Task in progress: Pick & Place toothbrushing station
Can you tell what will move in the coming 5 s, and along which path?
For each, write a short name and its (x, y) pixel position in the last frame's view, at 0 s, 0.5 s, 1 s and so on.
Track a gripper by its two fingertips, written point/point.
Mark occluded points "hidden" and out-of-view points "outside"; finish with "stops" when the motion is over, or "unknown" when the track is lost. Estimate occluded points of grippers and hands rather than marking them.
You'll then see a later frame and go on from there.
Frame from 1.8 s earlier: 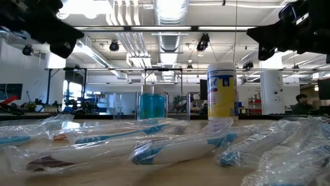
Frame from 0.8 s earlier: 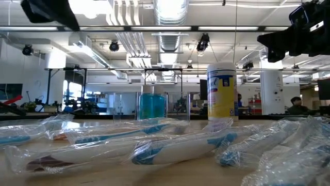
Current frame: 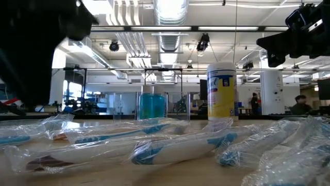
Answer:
wrapped light blue toothbrush: (27, 133) (28, 134) (25, 133) (61, 84) (96, 35) (97, 18) (89, 10) (80, 9) (77, 17) (76, 19) (80, 19)
robot's left gripper: (32, 103)/(44, 98) (24, 140)/(37, 141) (23, 139)/(24, 144) (47, 125)/(47, 126) (109, 18)/(109, 18) outside outside (78, 1)/(78, 1) (73, 14)/(73, 14) (74, 17)/(74, 17) (76, 16)/(76, 16)
robot's right gripper: (257, 42)/(257, 42) (257, 43)/(257, 43) (257, 43)/(257, 43) (257, 43)/(257, 43) (257, 43)/(257, 43) (257, 44)/(257, 44) (258, 49)/(257, 49) (257, 39)/(257, 39) (256, 37)/(256, 37) (254, 42)/(253, 42) (254, 44)/(253, 44)

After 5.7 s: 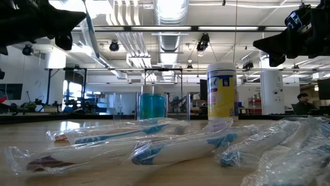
wrapped light blue toothbrush: (88, 20) (103, 28) (120, 44) (129, 60) (137, 81) (139, 82) (139, 85) (138, 91) (137, 94) stops
robot's left gripper: (86, 20)/(86, 20) (102, 27)/(102, 27) (117, 34)/(117, 34) (129, 47)/(129, 47) (138, 70)/(138, 70) (140, 73)/(140, 73) (138, 71)/(139, 68) (134, 56)/(135, 51) (108, 26)/(105, 20) (95, 33)/(95, 33) (87, 43)/(87, 43)

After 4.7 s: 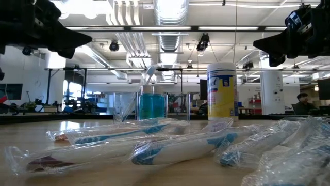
robot's left gripper: (91, 39)/(90, 39) (86, 46)/(86, 46) (86, 59)/(86, 59) (85, 60)/(85, 59) (86, 49)/(86, 49) (109, 8)/(109, 8) (140, 42)/(140, 42) (135, 89)/(134, 87) (134, 122)/(134, 125) (138, 109)/(140, 108) (135, 124)/(136, 124)

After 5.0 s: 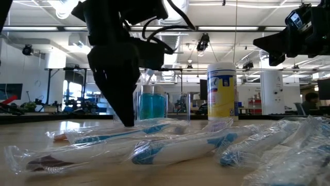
wrapped orange toothbrush: (114, 131) (116, 130) (119, 124) (120, 87) (109, 35) (83, 16) (67, 11) (66, 18) (68, 18) (69, 17) (80, 3)
robot's left gripper: (135, 124)/(136, 124) (131, 140)/(131, 143) (131, 134)/(131, 134) (130, 90)/(130, 90) (114, 26)/(114, 26) (87, 7)/(87, 7) outside (65, 21)/(65, 21) (66, 22)/(66, 22) (66, 22)/(66, 22) outside

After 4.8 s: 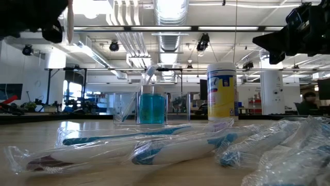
wrapped orange toothbrush: (70, 4) (95, 2) (130, 39) (138, 66) (139, 86) (138, 89) (138, 92) stops
robot's left gripper: (68, 8)/(68, 8) (95, 1)/(95, 1) (127, 32)/(127, 32) (139, 57)/(139, 57) (140, 82)/(140, 82) (139, 88)/(140, 88) (140, 84)/(142, 82) (125, 50)/(123, 47) (97, 34)/(97, 34) (87, 39)/(87, 39) (87, 33)/(86, 33)
robot's right gripper: (253, 40)/(253, 40) (253, 39)/(253, 39) (253, 39)/(253, 39) (253, 39)/(253, 39) (253, 39)/(253, 39) (253, 39)/(253, 39) (253, 39)/(253, 39) (252, 42)/(252, 43) (251, 45)/(251, 45) stops

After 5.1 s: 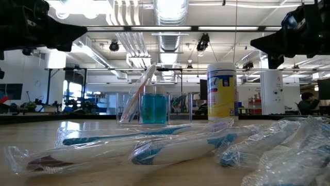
wrapped blue toothbrush: hidden hidden hidden hidden hidden (294, 127) (265, 125) (259, 125) stops
robot's left gripper: (87, 34)/(86, 34) (87, 36)/(86, 36) (87, 39)/(86, 39) (87, 40)/(86, 40) (86, 40)/(86, 40) (86, 40)/(86, 40) (86, 40)/(86, 40) (86, 41)/(86, 41) stops
robot's right gripper: (250, 43)/(250, 43) (237, 16)/(237, 16) (241, 30)/(241, 30) (298, 88)/(298, 88) outside (292, 124)/(292, 124) (236, 109)/(236, 109) (231, 91)/(235, 93) (245, 111)/(257, 114) (257, 134)/(264, 132) (255, 124)/(255, 124)

